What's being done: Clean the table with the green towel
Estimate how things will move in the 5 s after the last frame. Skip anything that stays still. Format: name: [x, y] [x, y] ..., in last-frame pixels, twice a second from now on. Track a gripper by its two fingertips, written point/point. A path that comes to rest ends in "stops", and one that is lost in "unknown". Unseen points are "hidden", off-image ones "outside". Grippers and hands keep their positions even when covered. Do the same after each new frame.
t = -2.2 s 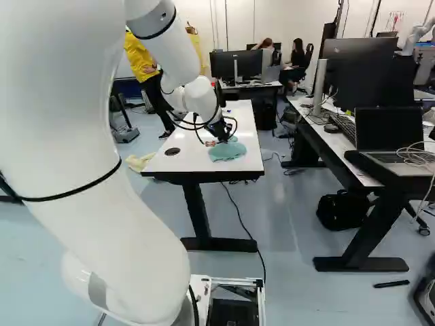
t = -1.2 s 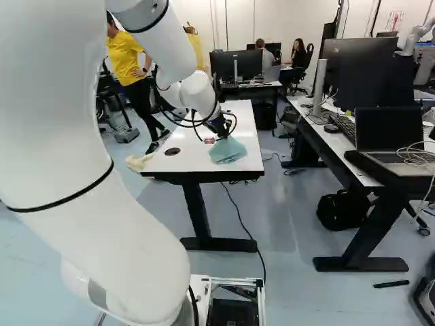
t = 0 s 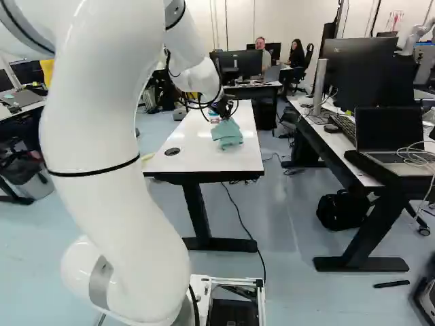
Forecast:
green towel: [227, 134] [228, 135] [227, 139] [227, 141] [227, 141] [227, 140] [227, 139] [228, 137] [224, 138] [220, 139] [219, 142]
robot's right gripper: [230, 119]/[230, 119] [230, 121]/[231, 121] [230, 127]/[231, 127] [230, 133]/[231, 133] [230, 137]/[231, 137] [230, 141]/[230, 141] [230, 141]/[230, 141] [230, 136]/[231, 137] [225, 134]/[226, 134] [219, 136]/[220, 136] [217, 140]/[217, 140]

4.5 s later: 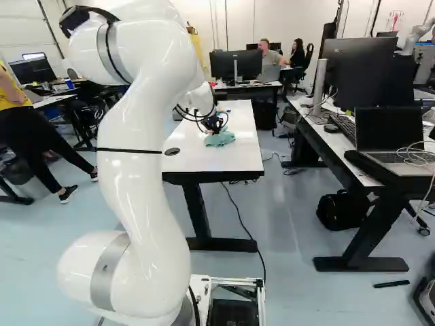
green towel: [220, 139] [219, 142] [217, 145] [221, 148] [222, 148] [222, 147] [222, 146] [218, 145] [207, 143] [199, 144] [196, 149]
robot's right gripper: [219, 136]/[220, 136] [217, 140]/[217, 140] [218, 144]/[218, 144] [223, 145]/[224, 146] [224, 139]/[224, 139] [223, 135]/[224, 135] [223, 135]/[224, 135] [218, 131]/[218, 131] [207, 129]/[208, 129] [197, 130]/[198, 130] [191, 133]/[192, 133]

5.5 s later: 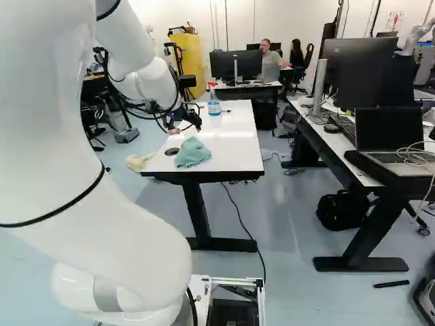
robot's right gripper: [183, 133]/[199, 132] [177, 132]/[204, 130] [179, 132]/[207, 130] [186, 132]/[214, 131] [188, 132]/[215, 131] [188, 134]/[216, 133] [189, 137]/[216, 137] [189, 142]/[216, 142] [188, 148]/[217, 148] [187, 152]/[216, 152] [186, 155]/[216, 155]

